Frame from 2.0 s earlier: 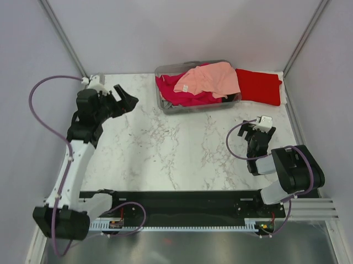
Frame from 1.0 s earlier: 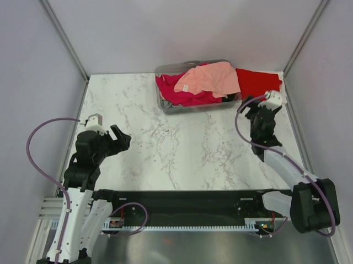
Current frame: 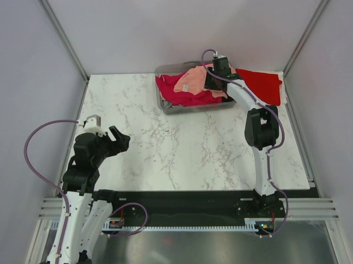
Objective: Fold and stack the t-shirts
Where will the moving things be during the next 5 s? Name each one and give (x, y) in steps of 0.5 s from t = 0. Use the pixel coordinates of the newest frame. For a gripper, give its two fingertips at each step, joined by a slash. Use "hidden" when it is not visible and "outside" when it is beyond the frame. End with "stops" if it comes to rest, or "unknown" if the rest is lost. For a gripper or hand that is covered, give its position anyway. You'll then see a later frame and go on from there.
salmon pink t-shirt: (210, 80) (209, 80) (210, 105) (209, 149) (221, 143) (226, 151) (218, 154) (206, 156) stops
magenta t-shirt: (189, 89) (189, 89) (185, 102) (178, 126) (182, 128) (189, 130) (172, 115) (163, 84) (177, 99) stops
robot's left gripper: (113, 141)/(129, 137) (113, 141)/(129, 137) (113, 141)/(128, 136) (124, 142)/(139, 137) (139, 142)/(154, 137) (157, 133)/(159, 133) (148, 92)/(148, 92) outside (185, 56)/(194, 48) (154, 64)/(173, 62) (156, 125)/(172, 125)
robot's right gripper: (205, 86)/(212, 87) (212, 83)/(212, 83) (265, 58)/(265, 58) (255, 141)/(255, 141) (291, 126)/(291, 126) (298, 133)/(298, 133) (288, 136)/(288, 136) (257, 150)/(257, 150) (248, 152)/(248, 152) (242, 153)/(242, 153) (241, 151)/(241, 151)

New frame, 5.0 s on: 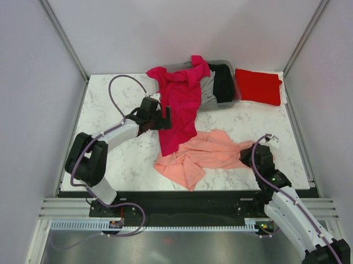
magenta t-shirt: (178, 100) (179, 98) (183, 85) (185, 84) (184, 84) (184, 84) (148, 95) (101, 104) (95, 102) stops
clear plastic bin: (197, 87) (197, 87) (197, 87) (197, 87) (197, 87) (195, 88) (160, 97) (116, 103) (105, 97) stops
grey t-shirt: (193, 90) (193, 90) (193, 90) (193, 90) (192, 90) (191, 91) (158, 100) (116, 106) (107, 100) stops
black t-shirt: (222, 82) (222, 82) (222, 82) (222, 82) (222, 83) (221, 84) (184, 88) (125, 82) (110, 75) stops
robot's left gripper: (156, 125)/(172, 125) (169, 131)/(171, 131) (180, 66)/(180, 66) (171, 72)/(187, 70) (147, 80)/(163, 77) (156, 94)/(160, 93) (130, 108)/(131, 107) (88, 133)/(89, 132) (91, 121)/(91, 119) (94, 121)/(93, 104) (114, 132)/(126, 121)
robot's right gripper: (241, 151)/(241, 151) (241, 152)/(241, 152) (240, 152)/(240, 152) (240, 151)/(240, 151) (240, 152)/(240, 152) (240, 152)/(240, 152) (240, 151)/(240, 151) (239, 151)/(239, 151) (239, 151)/(239, 151) (241, 152)/(241, 152) (263, 138)/(263, 138)

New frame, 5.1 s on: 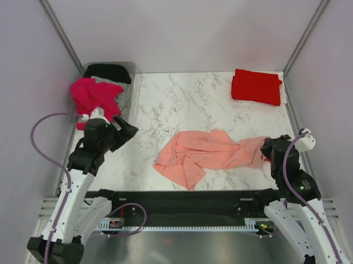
salmon pink t-shirt: (207, 155) (207, 156) (207, 156) (207, 156) (207, 156) (208, 156) (209, 157) (209, 149) (208, 134) (196, 144) (199, 158)
robot's left gripper: (124, 138)/(136, 129) (154, 163)/(169, 161) (165, 160)/(177, 159) (174, 162)/(176, 162) (173, 157)/(173, 157) (164, 157)/(164, 157) (156, 163)/(156, 163) (154, 162)/(154, 162) (143, 140)/(143, 140) (130, 141)/(130, 141) (141, 164)/(141, 164)
robot's right gripper: (266, 139)/(266, 139) (263, 152)/(264, 153) (242, 150)/(250, 156) (241, 150)/(248, 155) (241, 150)/(248, 156) (225, 136)/(237, 140) (219, 135)/(230, 137) (223, 132)/(223, 132) (237, 94)/(237, 94) (240, 123)/(241, 123) (225, 154)/(243, 159)

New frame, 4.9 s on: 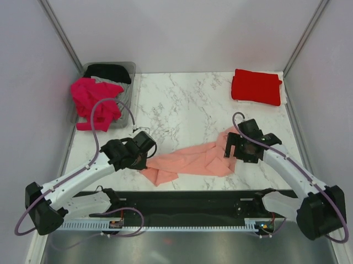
salmon pink t-shirt: (199, 158) (199, 158) (199, 158) (199, 158) (195, 150) (195, 137) (216, 149) (201, 146) (194, 132) (193, 128) (193, 128)
robot's left gripper: (141, 164)/(141, 164) (143, 163)/(143, 163) (142, 161)/(142, 161) (142, 161)/(142, 161) (143, 153)/(143, 153) (102, 100)/(102, 100) (67, 104)/(67, 104) (136, 77)/(136, 77) (128, 96)/(145, 94) (128, 130)/(145, 126) (121, 165)/(133, 155)
robot's right gripper: (225, 156)/(243, 160) (215, 168)/(229, 170) (214, 164)/(228, 166) (217, 169)/(221, 170) (219, 157)/(219, 157) (280, 81)/(280, 81) outside (238, 41)/(238, 41) (217, 69)/(235, 69) (225, 114)/(243, 118) (234, 147)/(251, 156)

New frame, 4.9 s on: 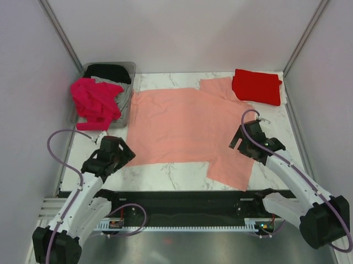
robot's left gripper: (121, 163)/(133, 154) (123, 167)/(132, 159) (128, 158)/(128, 158) (128, 157)/(128, 157) (128, 155)/(128, 155) (126, 151)/(126, 151) (124, 154)/(124, 154) (129, 147)/(129, 147) (124, 138)/(124, 138) (118, 137)/(131, 125) (124, 163)/(136, 152)
robot's right gripper: (234, 145)/(251, 154) (237, 159)/(253, 170) (229, 171)/(245, 182) (234, 177)/(236, 179) (236, 175)/(236, 175) (244, 164)/(244, 164) (252, 163)/(252, 163) (239, 127)/(239, 127) (237, 115)/(237, 115) (233, 108)/(250, 114) (249, 142)/(262, 151)

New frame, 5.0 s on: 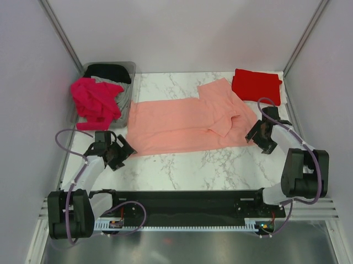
salmon pink t-shirt: (192, 123) (192, 123) (192, 122) (200, 125) (201, 140) (201, 144) stops
robot's left gripper: (124, 163)/(136, 152) (127, 156)/(135, 148) (130, 143)/(130, 143) (125, 146)/(125, 146) (128, 158)/(128, 158) (119, 159)/(126, 144) (107, 149)/(121, 138) (107, 145)/(122, 136) (108, 145)/(122, 135) (108, 145)/(122, 136) (112, 139)/(125, 130)
robot's right gripper: (249, 142)/(262, 151) (253, 140)/(260, 145) (257, 138)/(257, 138) (268, 141)/(268, 141) (265, 164)/(265, 164) (265, 150)/(274, 167) (226, 100)/(241, 106) (214, 94)/(227, 97) (219, 99)/(223, 99) (223, 105)/(223, 105) (229, 95)/(229, 95)

